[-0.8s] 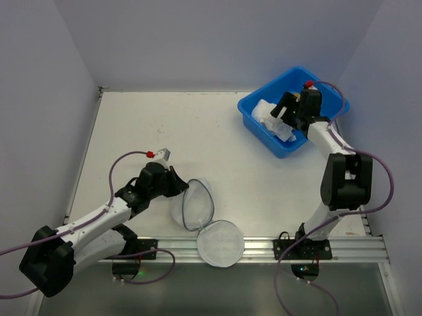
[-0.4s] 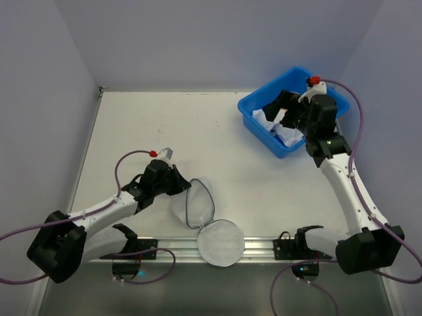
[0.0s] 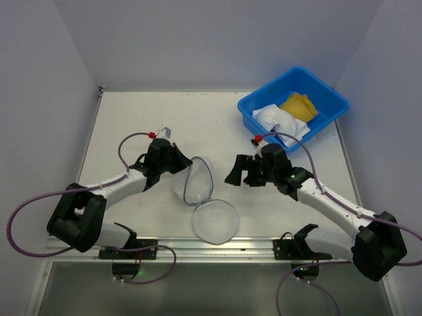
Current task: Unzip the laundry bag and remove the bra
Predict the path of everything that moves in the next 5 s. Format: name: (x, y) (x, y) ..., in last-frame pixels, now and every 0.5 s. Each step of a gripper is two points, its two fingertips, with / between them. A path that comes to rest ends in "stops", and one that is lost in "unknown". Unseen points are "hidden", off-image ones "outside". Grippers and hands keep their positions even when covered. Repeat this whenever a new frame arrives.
round white mesh laundry bag: (206, 201) (204, 189) (210, 186) (211, 188) (217, 183) (222, 179) (219, 184) (215, 189) (209, 189) stops
robot's left gripper: (191, 162)/(191, 162) (183, 156)/(183, 156) (177, 180)/(177, 180) (178, 186)/(178, 186) (180, 186)/(180, 186) (206, 183)/(206, 183) (213, 183)/(213, 183) (204, 188)/(205, 188) (183, 190)/(196, 186) (177, 182)/(187, 177) (178, 190)/(181, 189)
robot's right gripper: (226, 180)/(243, 180) (207, 210)/(225, 209) (220, 182)/(239, 184) (241, 176)/(259, 181) (249, 186)/(249, 186) (247, 161)/(248, 161) (209, 176)/(209, 176) (201, 188)/(201, 188) (199, 187)/(199, 187) (200, 188)/(200, 188) (203, 187)/(204, 187)

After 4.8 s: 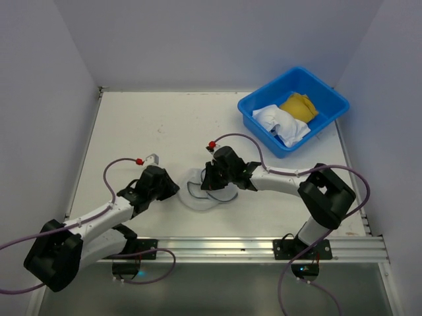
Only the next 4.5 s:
round white mesh laundry bag: (208, 190) (212, 188) (216, 188) (214, 193) (214, 197) (215, 194) (215, 191) stops
robot's left gripper: (173, 189)/(178, 187) (188, 188)/(188, 188) (194, 184)/(194, 184) (195, 186)/(195, 186) (183, 185)/(191, 182) (158, 170)/(176, 160) (142, 158)/(163, 149) (118, 137)/(142, 128) (69, 140)/(96, 131) (73, 144)/(100, 135)
robot's right gripper: (202, 187)/(202, 187) (208, 181)/(208, 181) (210, 176)/(210, 176) (199, 200)/(199, 200) (187, 202)/(195, 200) (182, 194)/(200, 188) (200, 166)/(221, 160) (316, 124)/(344, 131) (351, 155)/(384, 160) (342, 155)/(376, 158)

